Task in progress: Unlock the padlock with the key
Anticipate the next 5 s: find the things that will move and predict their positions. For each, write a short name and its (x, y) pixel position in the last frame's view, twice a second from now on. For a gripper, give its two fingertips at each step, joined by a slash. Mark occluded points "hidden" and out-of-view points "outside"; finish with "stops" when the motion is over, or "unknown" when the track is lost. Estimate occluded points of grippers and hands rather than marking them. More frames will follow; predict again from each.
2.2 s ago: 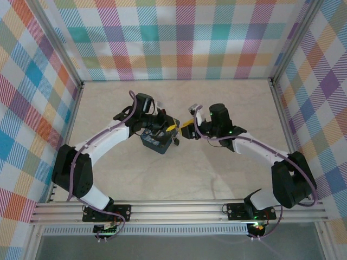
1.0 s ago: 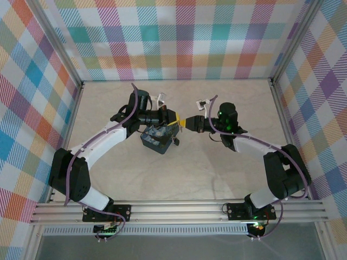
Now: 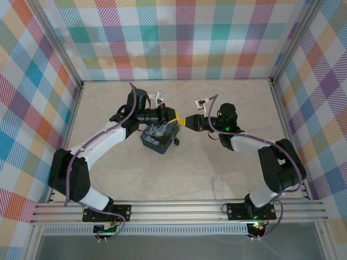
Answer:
blue painted tin box: (160, 133) (160, 133) (160, 133) (160, 133) (160, 133) (161, 133) (161, 133) (161, 132) (161, 129) (166, 124) (167, 124)
small black padlock: (176, 141) (176, 141) (176, 141) hidden hidden hidden hidden hidden hidden (175, 134) (174, 134)
small silver keys on a ring: (179, 124) (181, 128) (182, 132) (201, 134) (207, 135) (207, 135) (207, 135) (210, 136) (205, 142) (190, 147) (185, 146)
robot's left gripper: (179, 115)/(179, 115) (166, 115)/(170, 111) (161, 122)/(166, 118) (169, 149)/(178, 144) (172, 146)/(181, 137) (172, 142)/(178, 134) (173, 143)/(178, 136) (173, 142)/(177, 138) (171, 141)/(175, 137) (174, 135)/(178, 131) (175, 134)/(178, 130)
robot's right gripper: (179, 120)/(179, 120) (179, 123)/(179, 123) (182, 129)/(182, 129) (201, 129)/(201, 129) (208, 129)/(208, 129) (207, 129)/(207, 129) (209, 129)/(209, 129) (211, 130)/(211, 130) (206, 140)/(206, 140) (188, 146)/(188, 146) (181, 141)/(181, 141)

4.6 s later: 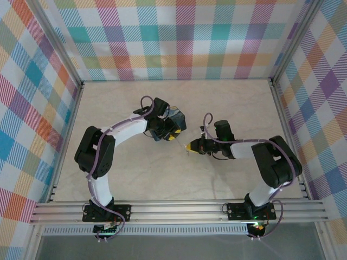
small silver keys on a ring: (187, 148) (184, 145) (182, 142) (181, 140) (181, 139) (183, 138) (182, 139) (181, 140) (179, 138) (178, 138) (177, 136)
robot's right gripper: (187, 146)/(187, 147) (182, 140)/(182, 140) (181, 139)/(181, 139) (181, 137)/(181, 137) (182, 137)/(182, 137) (184, 136)/(184, 136) (182, 136)/(182, 136) (181, 137)/(181, 137) (179, 135)/(179, 135) (178, 136)/(178, 136) (176, 133)/(177, 133)

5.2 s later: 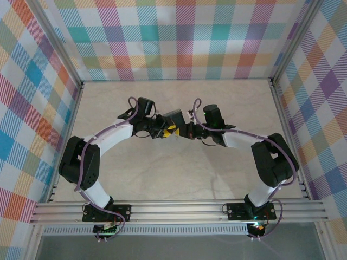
blue painted tin box: (166, 124) (165, 125) (161, 128) (159, 129) (160, 129) (160, 129) (159, 129) (162, 129) (160, 128) (160, 127) (157, 126)
small black padlock: (170, 131) (169, 131) (165, 133) (163, 134) (163, 133) (163, 133) (165, 133) (166, 133) (166, 132) (165, 132) (162, 130)
small silver keys on a ring: (176, 135) (176, 133) (171, 137) (169, 138) (168, 137) hidden (170, 136) (171, 137) (170, 137) (169, 136) (166, 134)
robot's left gripper: (172, 131)/(175, 127) (171, 131)/(174, 127) (165, 134)/(168, 130) (164, 135)/(167, 131) (165, 134)/(168, 130) (165, 133)/(168, 129) (167, 133)/(170, 129) (169, 130)/(170, 130) (167, 131)/(169, 129) (166, 131)/(168, 129) (165, 129)/(166, 127)
robot's right gripper: (176, 131)/(176, 131) (174, 126)/(177, 127) (178, 137)/(182, 132) (172, 137)/(175, 130) (169, 139)/(171, 133) (169, 134)/(170, 132) (172, 134)/(172, 132) (172, 134)/(172, 134) (173, 141)/(177, 139) (165, 140)/(169, 134) (163, 135)/(166, 130)

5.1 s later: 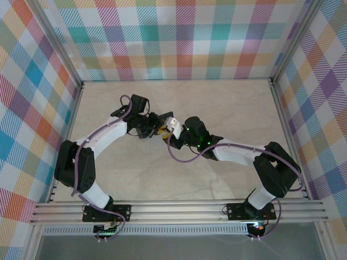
small black padlock: (162, 129) (163, 130) (163, 131) (163, 131) (162, 131) (165, 133) (169, 135) stops
small silver keys on a ring: (165, 133) (168, 135) (168, 135) (167, 134) (166, 134) (169, 136) (172, 139) (171, 144) (170, 146) (170, 146) hidden
robot's left gripper: (165, 128)/(166, 127) (165, 129)/(166, 128) (165, 129)/(166, 128) (165, 129)/(166, 128) (162, 132)/(167, 125) (146, 128)/(154, 119) (133, 128)/(143, 123) (135, 122)/(146, 120) (137, 120)/(147, 119) stops
robot's right gripper: (163, 134)/(166, 129) (175, 137)/(179, 131) (168, 135)/(172, 128) (163, 132)/(166, 126) (165, 129)/(165, 128) (168, 131)/(169, 130) (172, 135)/(172, 135) (170, 140)/(172, 138) (170, 135)/(171, 135) (168, 140)/(171, 137) (166, 140)/(171, 137)

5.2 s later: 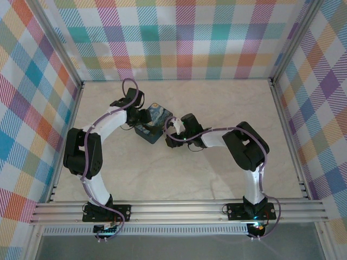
blue painted tin box: (153, 123) (151, 123) (150, 125) (149, 124) (148, 123) (148, 123) (148, 123) (148, 123) (146, 125) (143, 127) (141, 130)
small black padlock: (168, 134) (169, 131) (168, 130) (167, 126) hidden hidden hidden hidden hidden hidden hidden
robot's left gripper: (137, 120)/(147, 119) (136, 126)/(145, 123) (138, 130)/(146, 126) (139, 130)/(147, 127) (139, 130)/(147, 127) (140, 130)/(148, 127) (140, 130)/(148, 127) (138, 130)/(146, 126) (134, 133)/(144, 129) (125, 133)/(135, 127) (115, 140)/(126, 133)
robot's right gripper: (166, 140)/(171, 137) (170, 133)/(172, 132) (170, 132)/(171, 132) (168, 129)/(169, 128) (167, 126)/(168, 126) (164, 122)/(165, 122) (163, 121)/(164, 121) (169, 116)/(170, 116) (195, 127)/(197, 127) (189, 128)/(199, 127) (153, 129)/(161, 128)

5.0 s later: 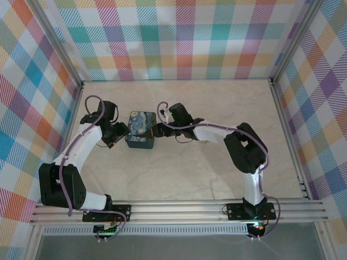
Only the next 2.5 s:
robot's left gripper: (115, 141)/(126, 133) (114, 143)/(125, 136) (106, 133)/(124, 123) (98, 133)/(117, 128) (110, 124)/(128, 124) (110, 124)/(128, 123)
robot's right gripper: (153, 129)/(160, 128) (141, 137)/(148, 136) (159, 133)/(174, 129) (233, 124)/(252, 126) (231, 125)/(249, 126) (231, 123)/(249, 123)

